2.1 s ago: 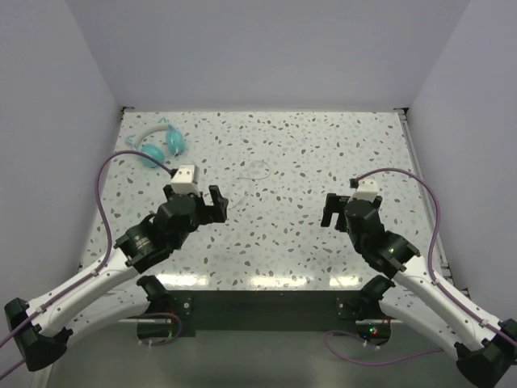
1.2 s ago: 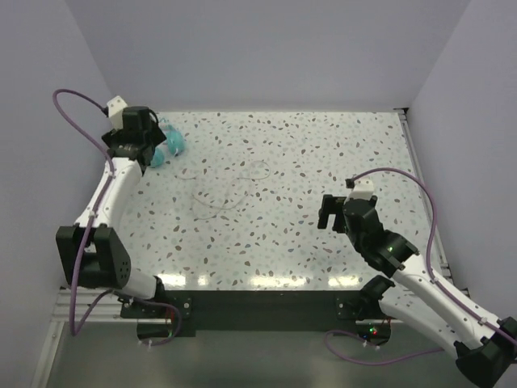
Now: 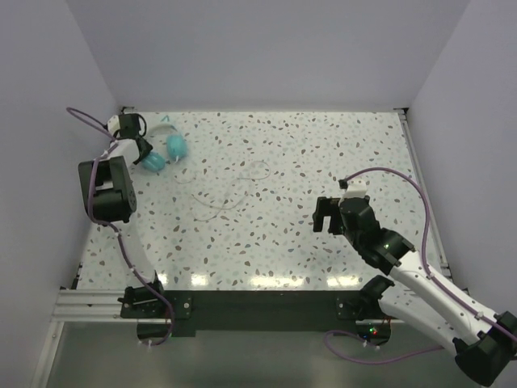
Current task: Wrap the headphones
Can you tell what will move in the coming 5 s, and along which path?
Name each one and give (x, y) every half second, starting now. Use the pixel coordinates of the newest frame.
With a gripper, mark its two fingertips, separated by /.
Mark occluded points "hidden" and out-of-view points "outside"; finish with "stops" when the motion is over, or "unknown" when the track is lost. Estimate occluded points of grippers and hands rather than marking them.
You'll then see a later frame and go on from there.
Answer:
teal cat-ear headphones: (159, 146) (220, 191) (245, 231) (249, 234) (250, 231) (255, 219) (256, 217) (256, 217) (255, 203) (249, 169) (239, 149)
thin white headphone cable: (221, 188) (234, 192) (252, 213) (254, 215) (254, 214) (254, 212) (254, 213) (254, 213) (255, 211) (257, 204) (255, 195)
robot's left gripper: (139, 159)/(146, 152) (195, 203)/(202, 196) (219, 245)/(231, 232) (208, 224)/(232, 213) (214, 197)/(239, 199) (218, 200)/(243, 205) (217, 202)/(237, 206) (232, 207)/(237, 208) (225, 195)/(226, 196) (213, 164)/(215, 164) (200, 148)/(201, 148)
robot's right gripper: (314, 215)/(343, 213) (312, 215)/(340, 213) (296, 226)/(321, 221) (277, 243)/(301, 239) (265, 255)/(291, 252) (279, 219)/(304, 220) (266, 209)/(290, 206) (269, 209)/(293, 205) (277, 199)/(304, 194) (301, 176)/(330, 173) (278, 196)/(298, 187)

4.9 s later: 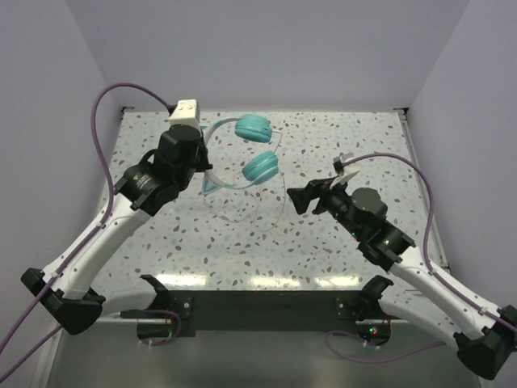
teal cat-ear headphones: (242, 152) (233, 141) (220, 131) (209, 125) (205, 119) (214, 140) (242, 169) (253, 178) (254, 175) (258, 180) (268, 193)
thin white headphone cable: (255, 197) (253, 188) (247, 181) (242, 178) (234, 179) (235, 189) (253, 201) (261, 204) (265, 198) (272, 187) (280, 188)
robot's left gripper: (203, 150)/(205, 150) (194, 146)/(196, 146) (188, 143)/(190, 142) (179, 145)/(180, 144) (175, 140)/(176, 139) (175, 155)/(177, 154) (209, 168)/(211, 168) (226, 172)/(228, 172) (230, 166)/(231, 166) (225, 166)/(227, 166) (243, 176)/(244, 177)
robot's right gripper: (288, 189)/(311, 181) (266, 202)/(281, 197) (252, 205)/(259, 203) (249, 196)/(250, 196) (247, 223)/(247, 223) (263, 224)/(264, 224) (277, 181)/(278, 181) (273, 181)/(274, 180) (277, 179)/(278, 179) (290, 170)/(291, 169) (291, 153)/(292, 152)

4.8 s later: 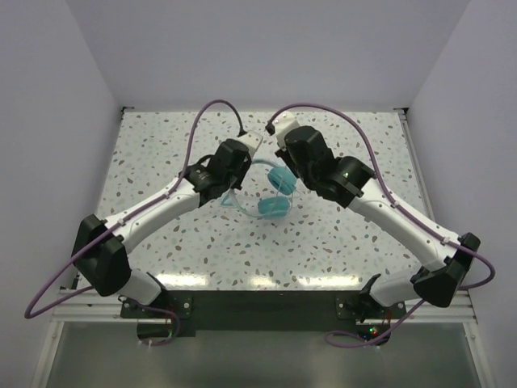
teal cat-ear headphones: (264, 191) (275, 198) (286, 205) (279, 205) (272, 202) (267, 187) (264, 173) (265, 168) stops
thin white headphone cable: (279, 187) (282, 189) (285, 192) (282, 193) (273, 190) (267, 179) (263, 172) stops
robot's left gripper: (237, 173)/(238, 174) (252, 185)/(253, 186) (261, 189)/(262, 190) (254, 189)/(255, 190) (243, 189)/(244, 190) (236, 166)/(238, 166) (231, 159)/(232, 159) (231, 153)/(232, 154) stops
robot's right gripper: (297, 153)/(298, 152) (278, 158)/(279, 157) (289, 154)/(290, 153) (293, 159)/(294, 158) (289, 164)/(294, 161) (292, 162)/(303, 158) (272, 177)/(281, 174) (258, 186)/(266, 181) (267, 192)/(275, 188) (270, 189)/(279, 184) (264, 196)/(272, 190)

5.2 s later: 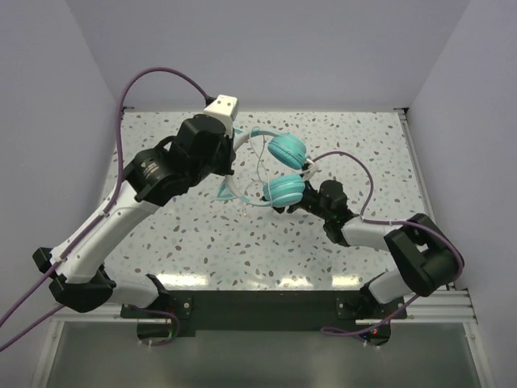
teal cat-ear headphones: (266, 169) (267, 169) (263, 174) (262, 178) (259, 181) (257, 175) (254, 156) (246, 144) (239, 150) (234, 159) (254, 188)
thin white headphone cable: (262, 171) (263, 173) (265, 176) (271, 173) (277, 170) (276, 166) (268, 161) (259, 158) (251, 163) (246, 170) (260, 191)
robot's left gripper: (232, 154)/(234, 155) (234, 155)/(235, 155) (230, 160)/(232, 160) (229, 165)/(231, 165) (226, 170)/(228, 170) (224, 169)/(226, 170) (224, 159)/(225, 159) (201, 140)/(202, 140) (189, 138)/(190, 137) (196, 158)/(197, 158) (226, 180)/(227, 180)
robot's right gripper: (263, 197)/(271, 192) (273, 191)/(273, 191) (294, 178)/(294, 178) (305, 167)/(305, 167) (312, 155)/(312, 155) (314, 156)/(314, 156) (279, 174)/(279, 174) (256, 196)/(256, 196) (259, 202)/(260, 201) (262, 199)/(262, 199) (269, 193)/(270, 193)

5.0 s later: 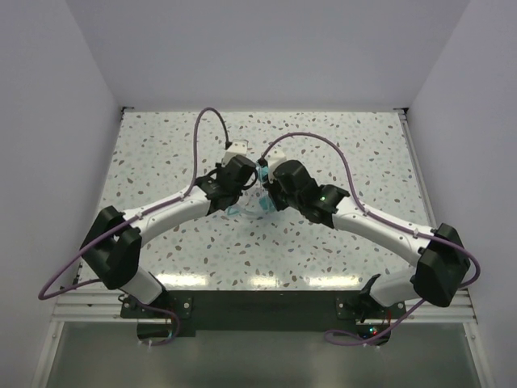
teal cat-ear headphones: (255, 191) (262, 202) (264, 216) (269, 220) (267, 214) (265, 194) (264, 180) (260, 171) (257, 167) stops
thin white headphone cable: (262, 192) (271, 201) (272, 209) (279, 208) (275, 207) (270, 194) (266, 181) (263, 172) (260, 167) stops
robot's left gripper: (228, 182)/(229, 182) (237, 189)/(238, 189) (237, 199)/(239, 200) (244, 203)/(245, 204) (241, 198)/(242, 198) (236, 180)/(237, 180) (229, 169)/(230, 169) (222, 164)/(224, 164) (219, 162)/(220, 162) stops
robot's right gripper: (271, 193)/(271, 193) (277, 194)/(278, 193) (282, 189)/(284, 187) (290, 178)/(292, 176) (289, 179)/(291, 178) (270, 182)/(272, 181) (260, 183)/(262, 182) (259, 193)/(261, 193) (257, 207)/(260, 206) (265, 210)/(269, 208) (261, 209)/(270, 207)

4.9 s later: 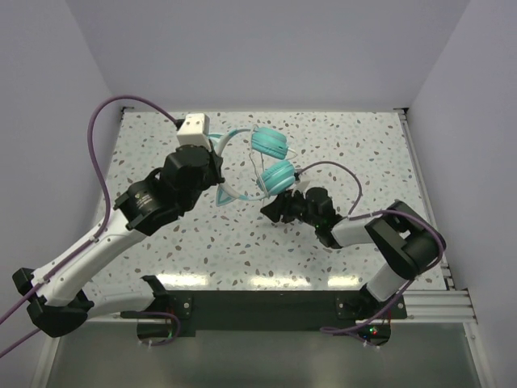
teal cat-ear headphones: (258, 163) (257, 163) (249, 154) (239, 146) (242, 159) (246, 189) (258, 213) (263, 220) (266, 223) stops
thin white headphone cable: (258, 164) (258, 163) (256, 160) (246, 157) (248, 165) (249, 191) (263, 212) (269, 218) (271, 221) stops
robot's left gripper: (219, 158)/(220, 158) (218, 159)/(219, 158) (212, 152)/(214, 152) (199, 145)/(201, 145) (208, 157)/(209, 157) (212, 187)/(214, 187) (229, 208)/(230, 208) (235, 213)/(237, 213) (238, 216)/(240, 216) stops
robot's right gripper: (261, 209)/(270, 206) (263, 203)/(264, 203) (262, 220)/(263, 220) (269, 234)/(270, 234) (265, 244)/(267, 243) (272, 226)/(273, 225) (270, 210)/(272, 209) (265, 204)/(266, 203) (269, 205)/(270, 204) (271, 200)/(272, 200) (273, 197)/(274, 196)

